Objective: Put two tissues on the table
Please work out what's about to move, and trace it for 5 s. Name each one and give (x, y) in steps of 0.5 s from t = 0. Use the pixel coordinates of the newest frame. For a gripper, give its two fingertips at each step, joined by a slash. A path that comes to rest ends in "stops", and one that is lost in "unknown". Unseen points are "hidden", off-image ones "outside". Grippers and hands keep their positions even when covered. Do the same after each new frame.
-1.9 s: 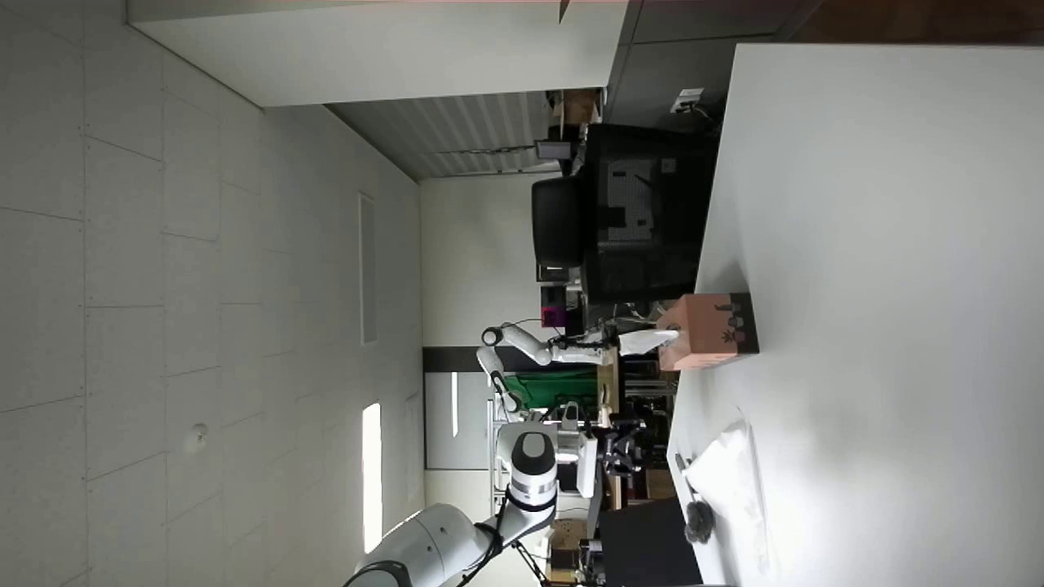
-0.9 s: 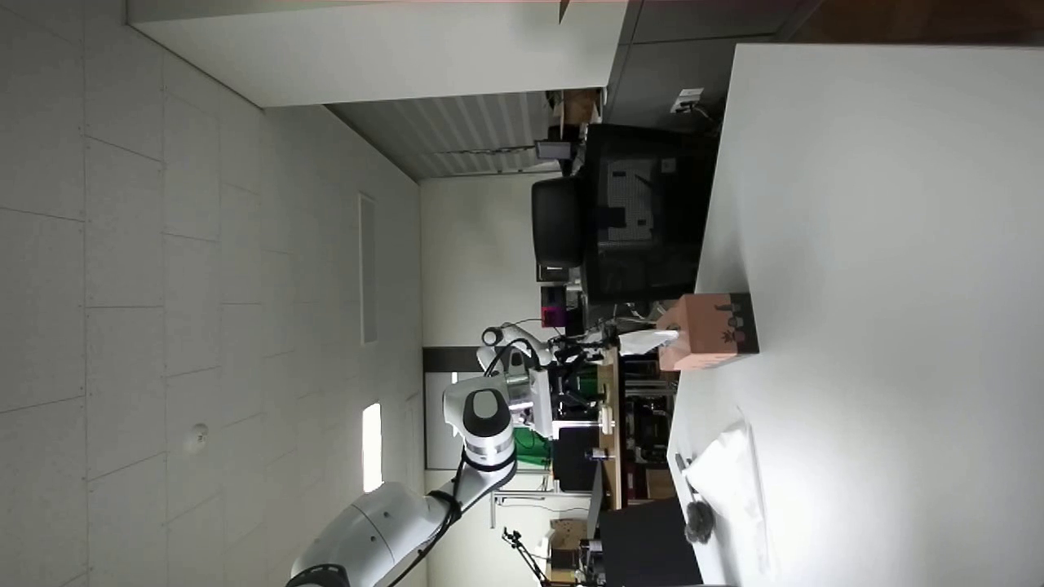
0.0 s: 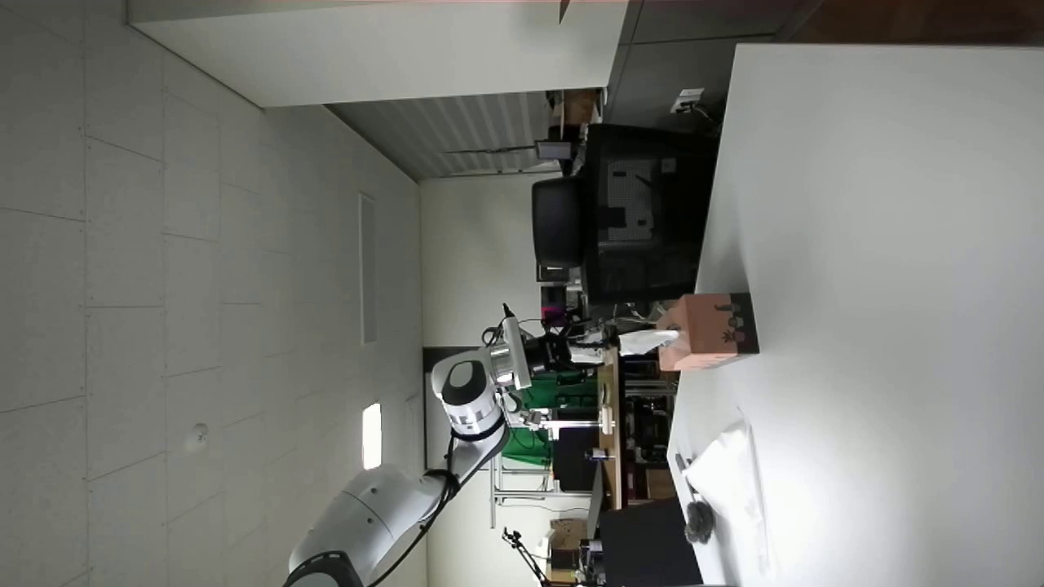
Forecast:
white tissue: (648, 341) (648, 341) (648, 341) (648, 341) (648, 341) (648, 341) (648, 341) (648, 341) (641, 346) (622, 360) (597, 378)
gripper: (591, 320)/(603, 361) (592, 321)/(603, 361) (595, 322)/(607, 362) (601, 322)/(615, 358) (609, 329)/(624, 364) (617, 334)/(632, 367) (629, 336)/(642, 366) (635, 340)/(642, 353) (630, 342)/(630, 342) (589, 338)/(589, 338) (552, 351)/(553, 352)

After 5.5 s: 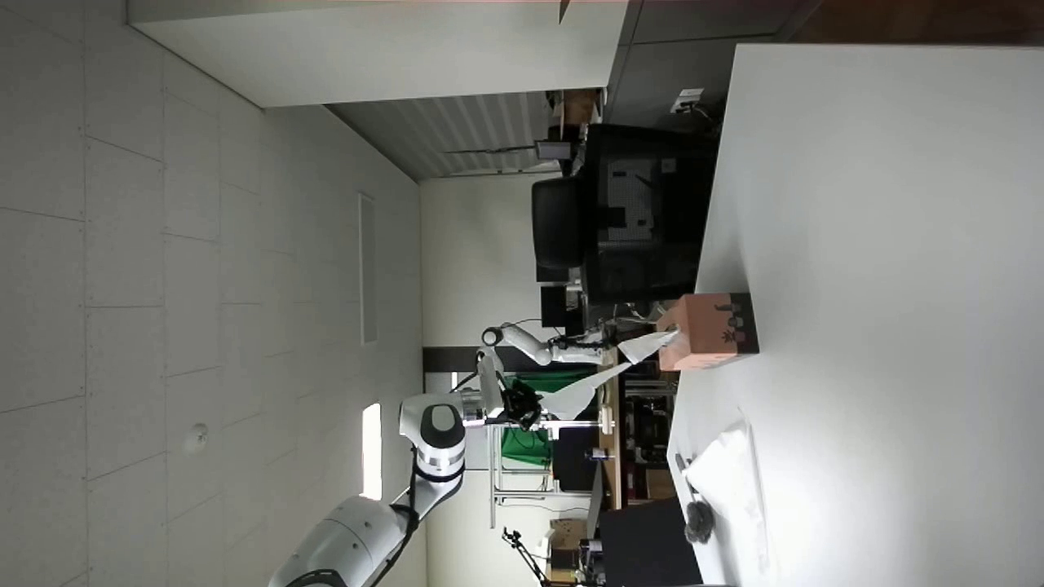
white tissue: (574, 395) (607, 444) (638, 477) (665, 481) (663, 474) (664, 475) (669, 499) (691, 508) (705, 501) (706, 491) (707, 482)
gripper: (552, 400)/(552, 400) (574, 446)/(574, 446) (597, 471)/(597, 471) (612, 471)/(612, 472) (612, 471)/(612, 471) (613, 473)/(613, 473) (617, 502)/(617, 502) (641, 504)/(641, 504) (662, 499)/(662, 500) (668, 489)/(660, 504) (662, 465)/(650, 493)

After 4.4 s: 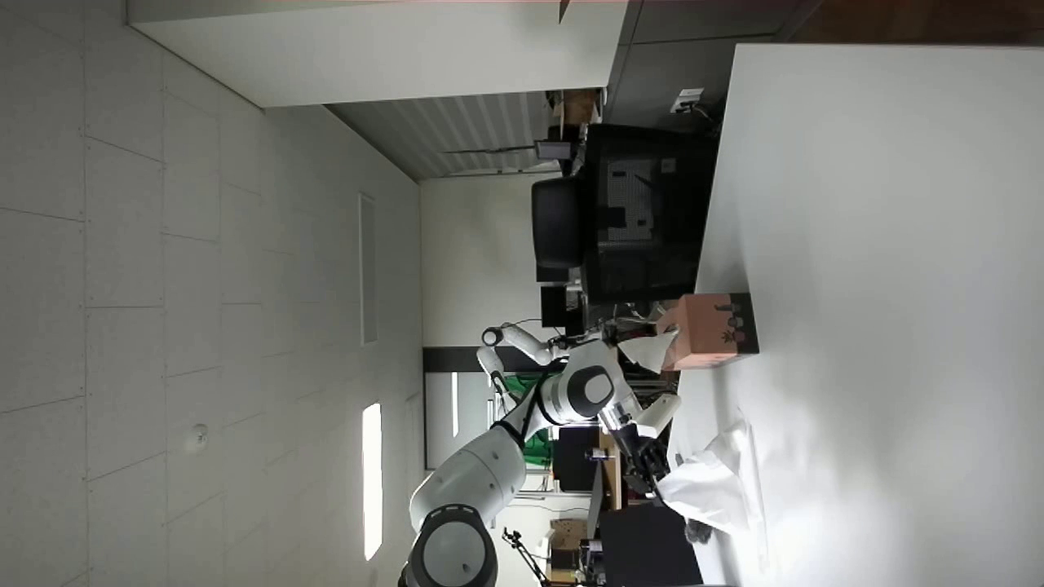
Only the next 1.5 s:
white tissue: (706, 492) (706, 483) (713, 476) (718, 471)
gripper: (668, 492)/(661, 504) (664, 471)/(652, 496) (655, 455)/(647, 484) (653, 446)/(649, 476)

